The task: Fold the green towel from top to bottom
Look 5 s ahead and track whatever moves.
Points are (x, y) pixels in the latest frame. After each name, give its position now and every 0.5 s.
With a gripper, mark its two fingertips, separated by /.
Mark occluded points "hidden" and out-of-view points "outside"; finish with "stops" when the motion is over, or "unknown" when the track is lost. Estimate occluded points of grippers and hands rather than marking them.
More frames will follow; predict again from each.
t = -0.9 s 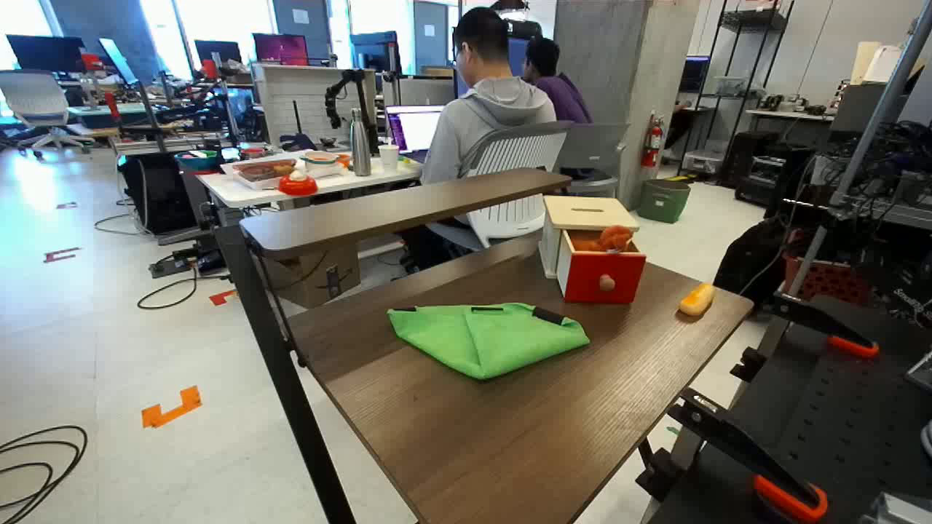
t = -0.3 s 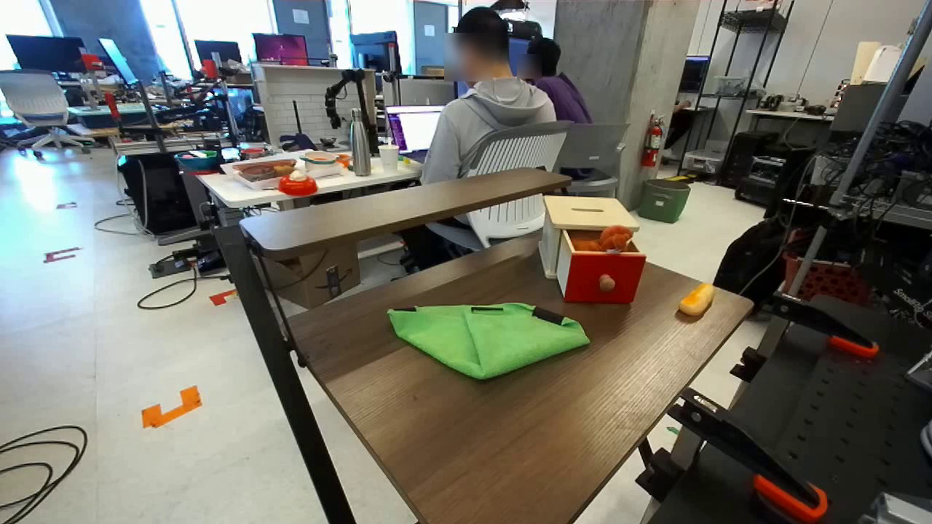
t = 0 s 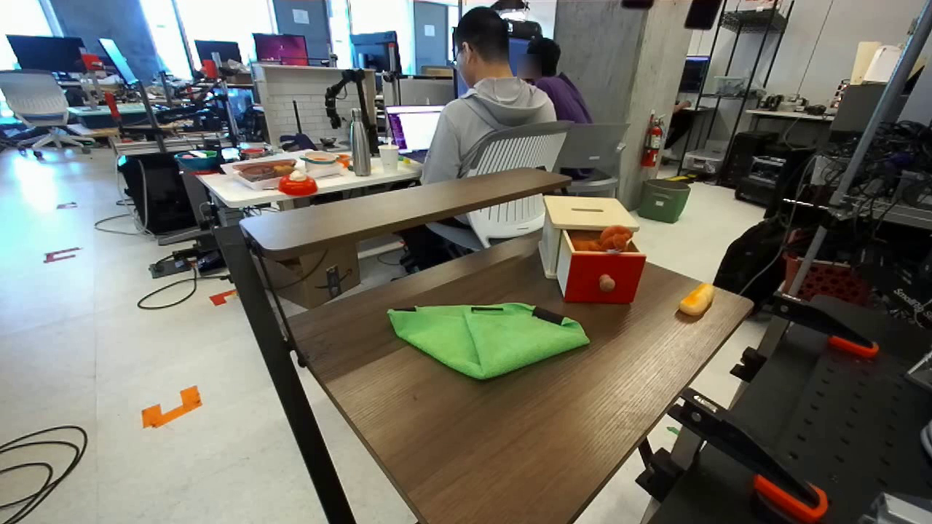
gripper: (694, 30)/(637, 13) (571, 158)/(498, 142) (504, 245)/(435, 227) (465, 280)/(400, 261) (453, 294)/(391, 276) (446, 306)/(386, 291) (433, 312)/(372, 298) (420, 317)/(380, 308) (414, 322)/(409, 321) (403, 308)/(400, 308) (392, 296)/(389, 295)

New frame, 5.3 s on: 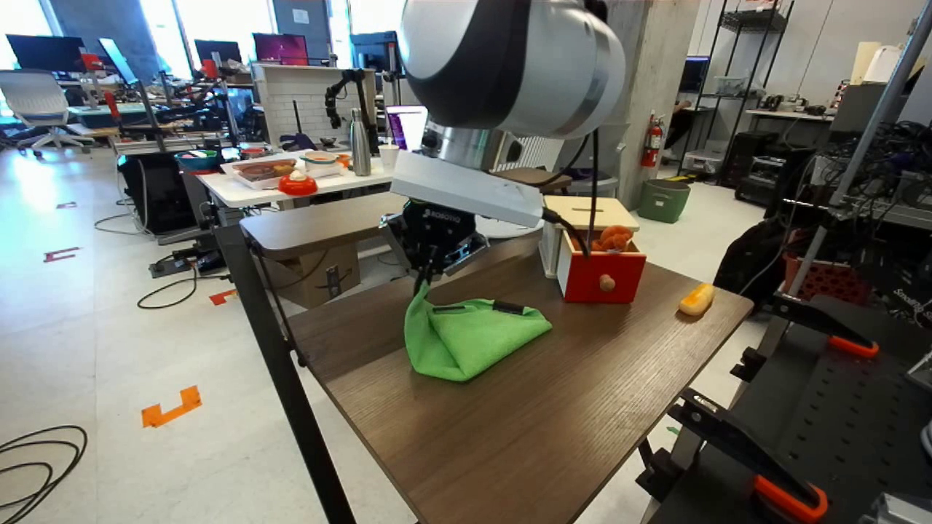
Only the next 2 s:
green towel: (466, 335) (484, 329) (501, 322) stops
gripper: (422, 294)/(419, 294) (487, 281)/(485, 280) (528, 301)/(526, 300) (549, 329)/(547, 329) (567, 332)/(539, 329)

